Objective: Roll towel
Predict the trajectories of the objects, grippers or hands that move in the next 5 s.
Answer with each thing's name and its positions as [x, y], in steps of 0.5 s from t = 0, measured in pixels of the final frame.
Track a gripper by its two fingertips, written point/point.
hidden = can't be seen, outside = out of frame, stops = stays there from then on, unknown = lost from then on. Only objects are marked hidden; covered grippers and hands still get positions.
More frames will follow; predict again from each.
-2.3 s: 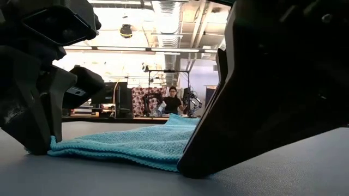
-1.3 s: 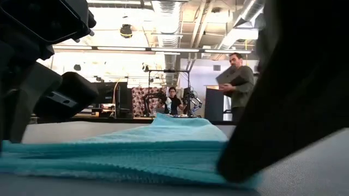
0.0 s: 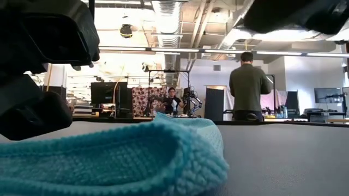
turquoise towel: [123, 158] [123, 158] [123, 158] [123, 158] [114, 158] [124, 160] [134, 160] stops
right gripper: [322, 30]/[256, 28] [266, 95]/[214, 79] [237, 154]/[190, 118] [229, 195]/[188, 155] [188, 194]/[181, 167] [210, 195]/[210, 188] [229, 195]/[226, 193] [235, 195]/[232, 194] [236, 195]/[233, 195] [233, 195]/[230, 195] [232, 195]/[229, 195]

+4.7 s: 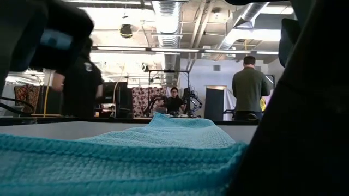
turquoise towel: [134, 160] [135, 161] [135, 161] [132, 161] [126, 160] [125, 160] [124, 159] [123, 159] [120, 158] [134, 161] [134, 161]
right gripper: [232, 195]/[229, 195] [232, 195]/[229, 195] [231, 195]/[228, 195] [227, 195]/[224, 195] [232, 195]/[226, 195] [231, 195]/[226, 195] [230, 195]/[225, 195] [229, 195]/[225, 195] [210, 195]/[210, 195] [348, 180]/[344, 162] outside

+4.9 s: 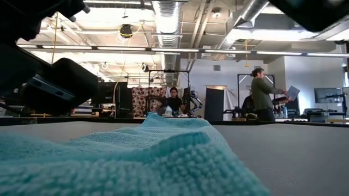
turquoise towel: [134, 161] [134, 161] [134, 161] [129, 161] [129, 162] [141, 162] [152, 163] [157, 163] stops
right gripper: outside [335, 103]/[262, 101] [344, 132]/[180, 90] [320, 195]/[193, 192] [202, 195]/[192, 174] outside outside outside outside outside outside

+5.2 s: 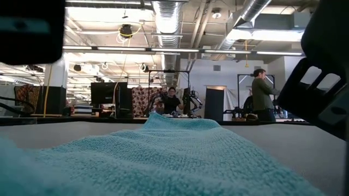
turquoise towel: [157, 163] [176, 163] [174, 164] [171, 165] [169, 165] [169, 165] [169, 165] [169, 165] [169, 165] [167, 165] [163, 165]
right gripper: outside outside outside outside [346, 195]/[335, 195] [338, 195]/[327, 195] [330, 195]/[319, 195] [330, 195]/[319, 195] [330, 195]/[319, 195] [321, 195]/[310, 195] [301, 195]/[290, 195]

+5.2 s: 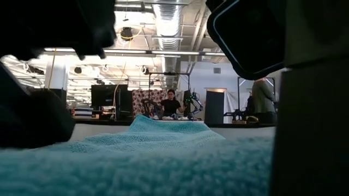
turquoise towel: [161, 164] [145, 157] [129, 150] [122, 147] [128, 148] [135, 150] [137, 152] [137, 155] [137, 158] [142, 157] [147, 157]
left gripper: outside outside outside [15, 160]/[39, 151] [9, 161]/[32, 151] [2, 162]/[26, 152] [1, 162]/[24, 152] [2, 162]/[26, 152] [3, 161]/[28, 152] [1, 155]/[24, 149] [0, 149]/[20, 146]
right gripper: [294, 195]/[284, 195] [261, 180]/[262, 178] [227, 164]/[241, 161] [220, 135]/[228, 132] [251, 86]/[229, 85] [282, 37]/[230, 38] [276, 54]/[221, 49] [245, 116]/[207, 99] [214, 177]/[192, 148] [222, 171]/[218, 150] [230, 164]/[244, 152]

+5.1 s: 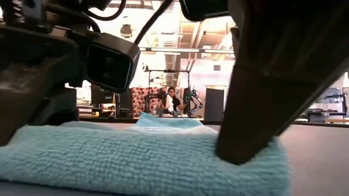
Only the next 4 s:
turquoise towel: [148, 157] [140, 154] [132, 151] [131, 151] [133, 152] [134, 152] [133, 148] [136, 147] [141, 153]
left gripper: [0, 148]/[19, 145] [0, 136]/[10, 130] [0, 125]/[2, 115] [0, 62]/[8, 60] [0, 115]/[29, 106] [2, 157]/[42, 139] [9, 171]/[41, 149] [9, 170]/[31, 152] [0, 174]/[14, 154]
right gripper: [232, 162]/[250, 152] [233, 162]/[250, 153] [233, 162]/[250, 154] [231, 162]/[247, 155] [230, 162]/[247, 155] [230, 163]/[246, 155] [226, 157]/[243, 149] [237, 108]/[252, 101] [248, 42]/[257, 35]

